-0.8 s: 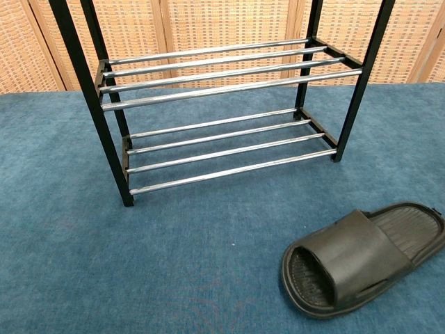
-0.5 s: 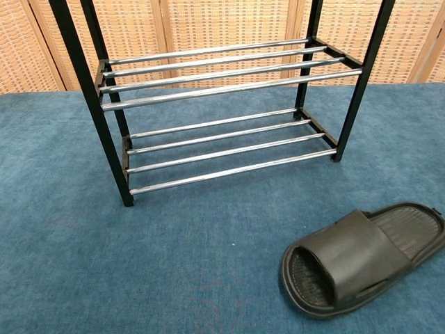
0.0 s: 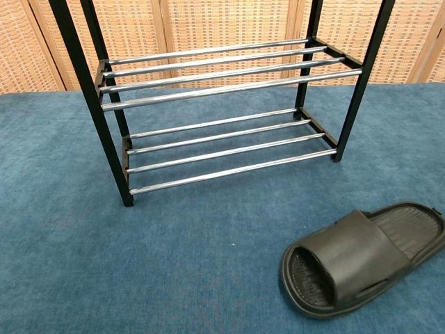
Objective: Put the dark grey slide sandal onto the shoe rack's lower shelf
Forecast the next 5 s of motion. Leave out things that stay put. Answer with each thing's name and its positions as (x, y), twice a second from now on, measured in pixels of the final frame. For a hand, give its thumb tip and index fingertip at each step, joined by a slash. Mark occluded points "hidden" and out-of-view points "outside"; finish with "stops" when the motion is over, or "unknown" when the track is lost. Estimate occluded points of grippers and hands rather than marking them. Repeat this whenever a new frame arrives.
dark grey slide sandal: (363, 258) (363, 258) (363, 258) (363, 258) (367, 260) (356, 228) (333, 178) (298, 169) (277, 151) (273, 137) (280, 122)
five-fingered robot hand: outside (444, 247)/(379, 180) (444, 262)/(359, 202) (444, 266)/(358, 207) (444, 266)/(373, 216) (437, 251)/(374, 195) (406, 216)/(362, 160) (359, 212)/(336, 155) (321, 197)/(316, 145) (307, 179)/(312, 133) (306, 163)/(320, 122)

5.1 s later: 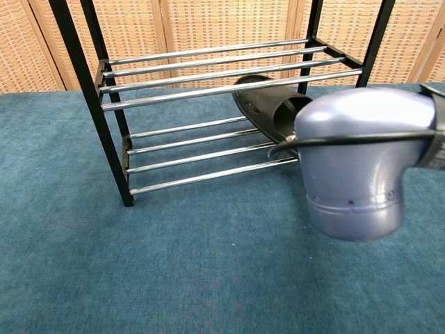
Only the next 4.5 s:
dark grey slide sandal: (282, 118) (280, 109) (275, 104) (274, 128) (268, 131) (258, 137) stops
five-fingered robot hand: (306, 159)/(323, 119) (293, 146)/(314, 109) (286, 142)/(307, 105) (274, 145)/(308, 99) (264, 147)/(298, 101) (259, 158)/(285, 109) (268, 157)/(288, 112) (299, 164)/(311, 117) (345, 190)/(326, 127) (427, 156)/(382, 85)

